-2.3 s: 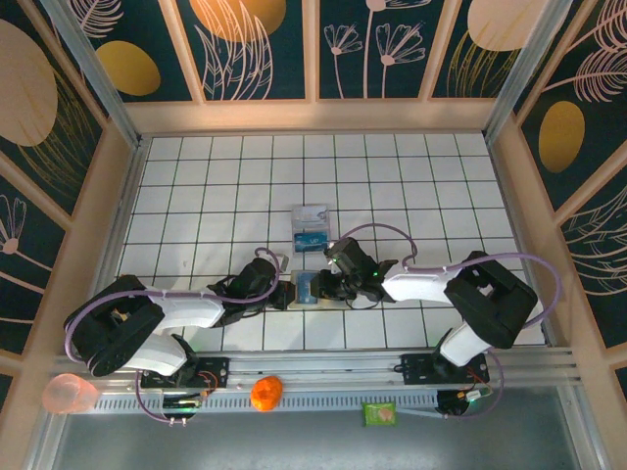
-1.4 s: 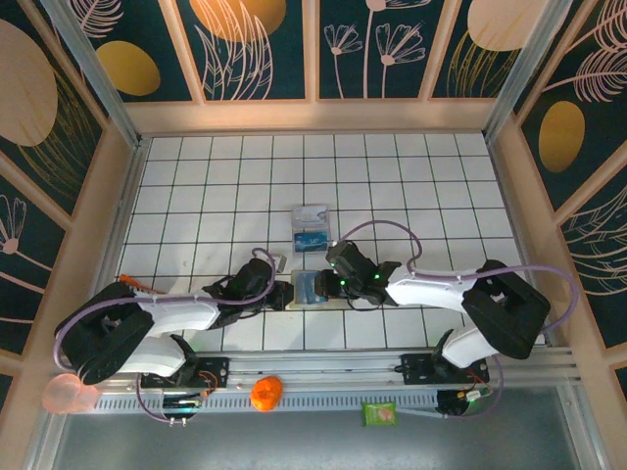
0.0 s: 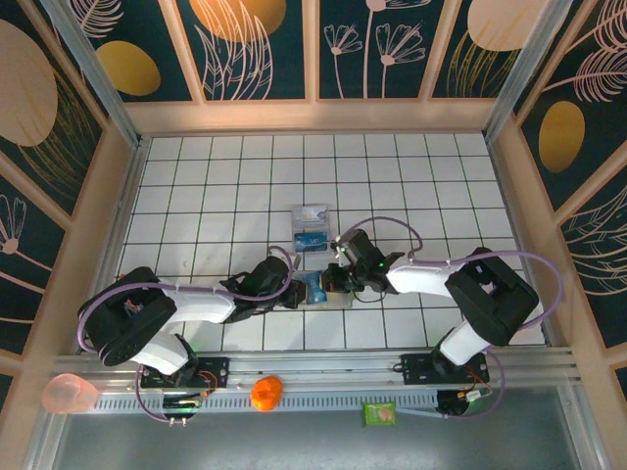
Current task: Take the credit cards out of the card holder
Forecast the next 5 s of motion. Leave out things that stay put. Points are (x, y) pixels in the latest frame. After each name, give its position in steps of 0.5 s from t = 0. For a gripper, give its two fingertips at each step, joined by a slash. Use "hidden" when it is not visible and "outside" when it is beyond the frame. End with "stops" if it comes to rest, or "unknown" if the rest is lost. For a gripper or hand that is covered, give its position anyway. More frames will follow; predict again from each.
blue credit card: (316, 287) (324, 276) (331, 264) (326, 261) (320, 258) (313, 261) (310, 261) (318, 241) (325, 220) (314, 230) (312, 238)
robot's left gripper: (304, 290)/(304, 290) (303, 289)/(304, 289) (299, 264)/(310, 267) (299, 262)/(309, 267) (299, 265)/(304, 270) (302, 264)/(304, 267) (301, 264)/(302, 265) (307, 254)/(307, 254) (326, 211)/(326, 211) (305, 228)/(305, 228) (305, 230)/(305, 230)
robot's right gripper: (323, 284)/(323, 284) (339, 280)/(339, 280) (337, 262)/(337, 262) (336, 261)/(337, 261) (329, 258)/(329, 258) (321, 259)/(321, 259) (319, 259)/(319, 259) (329, 253)/(332, 252) (361, 257)/(364, 257) (371, 255)/(375, 255) (371, 257)/(375, 258)

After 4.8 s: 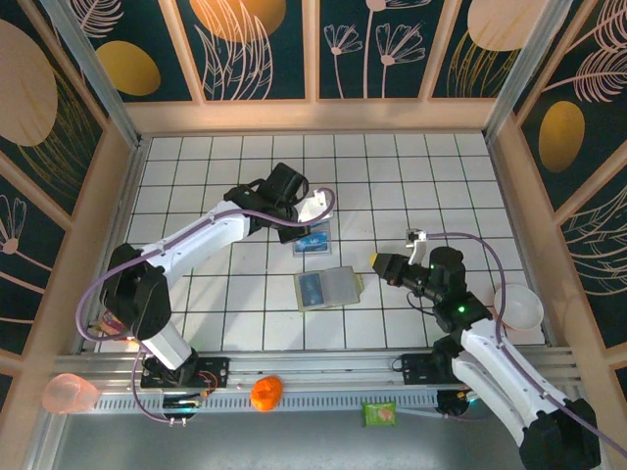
robot's left gripper: (306, 224)/(306, 224) (306, 233)/(306, 233) (307, 236)/(307, 236) (307, 227)/(308, 234) (299, 180)/(310, 198) (250, 208)/(283, 217) (241, 250)/(266, 249) (261, 264)/(276, 264) (288, 286)/(288, 286) (294, 290)/(294, 290) (296, 289)/(296, 289)
robot's right gripper: (371, 257)/(375, 257) (371, 258)/(375, 259) (371, 258)/(375, 259) (371, 258)/(375, 259) (363, 262)/(372, 263) (312, 288)/(324, 283) (303, 295)/(314, 288) (309, 288)/(309, 288) (304, 284)/(304, 283) (305, 284)/(305, 284) (324, 281)/(340, 280)

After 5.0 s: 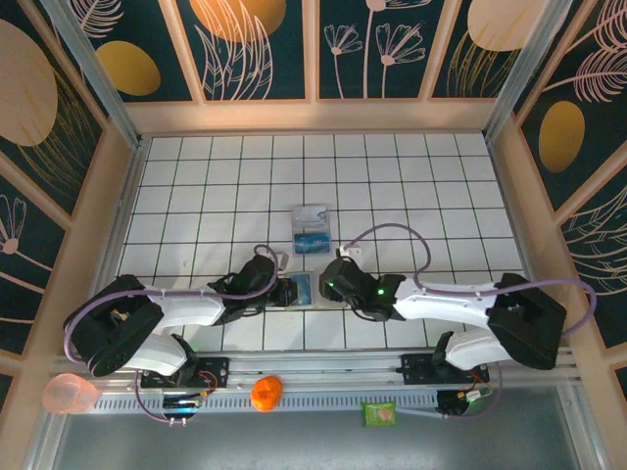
robot's left gripper: (297, 290)/(297, 290) (331, 295)/(333, 295) (324, 291)/(331, 293) (292, 284)/(293, 284) (288, 289)/(289, 289) (290, 288)/(290, 288) (290, 288)/(290, 288) (289, 289)/(289, 289) (293, 282)/(295, 282) (301, 279)/(302, 279) (298, 283)/(298, 283)
robot's right gripper: (326, 280)/(342, 279) (340, 274)/(355, 275) (338, 277)/(351, 278) (306, 287)/(313, 286) (305, 289)/(313, 289) (304, 289)/(311, 289) (304, 288)/(312, 289) (309, 284)/(321, 284) (315, 278)/(322, 277) (323, 283)/(330, 283) (320, 285)/(326, 285)

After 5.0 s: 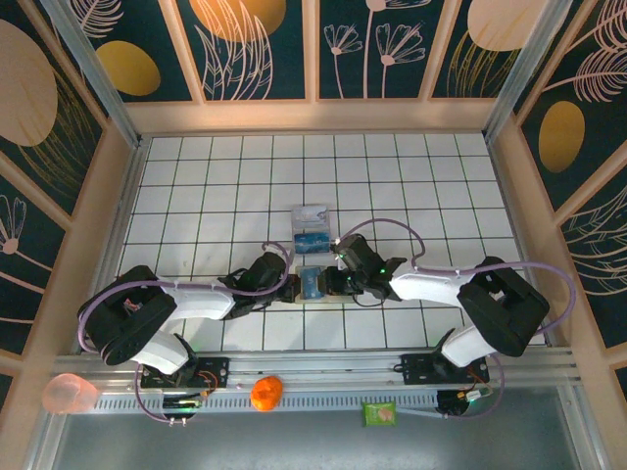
blue credit card: (311, 283) (312, 283) (312, 283) (319, 284) (323, 284) (323, 284) (328, 282) (334, 273) (324, 256) (308, 250) (309, 248)
robot's left gripper: (298, 283)/(298, 283) (298, 283)/(298, 283) (299, 283)/(299, 283) (299, 284)/(299, 284) (299, 285)/(299, 285) (299, 285)/(299, 285) (299, 285)/(299, 285) (295, 276)/(299, 276) (296, 266)/(304, 269) (299, 260)/(301, 263) (301, 260)/(301, 260)
robot's right gripper: (320, 285)/(326, 285) (320, 288)/(326, 288) (321, 289)/(323, 289) (330, 290)/(330, 290) (330, 284)/(337, 285) (329, 283)/(336, 284) (332, 283)/(333, 283) (347, 274)/(347, 274) (329, 252)/(330, 252) (318, 251)/(318, 250) (317, 254)/(318, 254)

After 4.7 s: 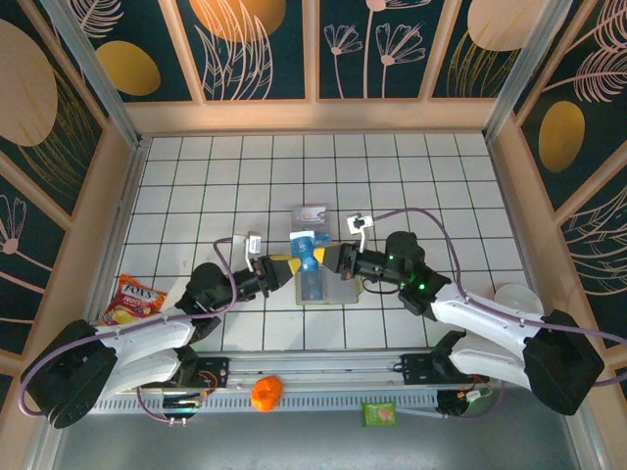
blue credit card: (304, 252) (312, 245) (315, 239) (316, 236) (314, 242) stops
robot's left gripper: (299, 260)/(300, 261) (307, 253)/(307, 253) (326, 230)/(326, 230) (309, 237)/(309, 237) (306, 232)/(306, 232) (307, 235)/(307, 235) (304, 237)/(304, 237) (303, 227)/(304, 239) (279, 170)/(305, 196) (238, 219)/(271, 220) (234, 246)/(262, 242)
robot's right gripper: (316, 252)/(316, 252) (331, 255)/(333, 255) (364, 252)/(367, 252) (370, 257)/(372, 257) (369, 258)/(372, 259) (370, 258)/(373, 259) (370, 259)/(372, 259) (370, 259)/(373, 259) (349, 273)/(359, 274) (306, 289)/(318, 284) (302, 292)/(314, 286)

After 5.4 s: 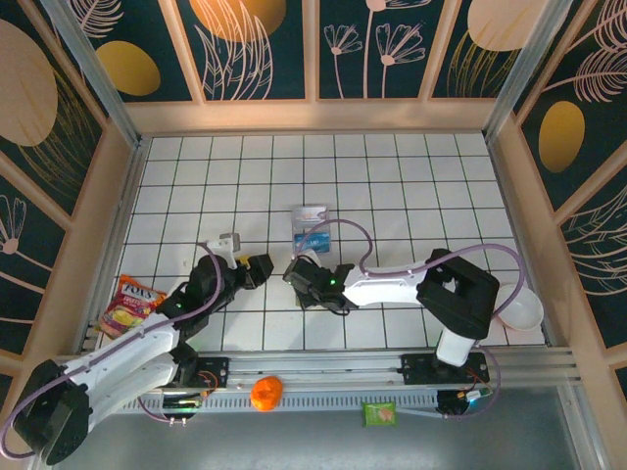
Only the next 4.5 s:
robot's left gripper: (251, 258)/(269, 256) (282, 283)/(287, 283) (291, 287)/(292, 287) (293, 288)/(293, 288) (295, 286)/(295, 286) (297, 286)/(297, 286) (310, 280)/(310, 280) (344, 287)/(344, 287) (334, 278)/(338, 279) (299, 283)/(300, 283)
robot's right gripper: (309, 288)/(309, 288) (309, 287)/(309, 287) (305, 288)/(305, 288) (309, 286)/(315, 285) (342, 279)/(356, 279) (316, 271)/(324, 269) (328, 278)/(339, 277) (352, 273)/(361, 273) (349, 281)/(357, 281) (322, 289)/(324, 289)

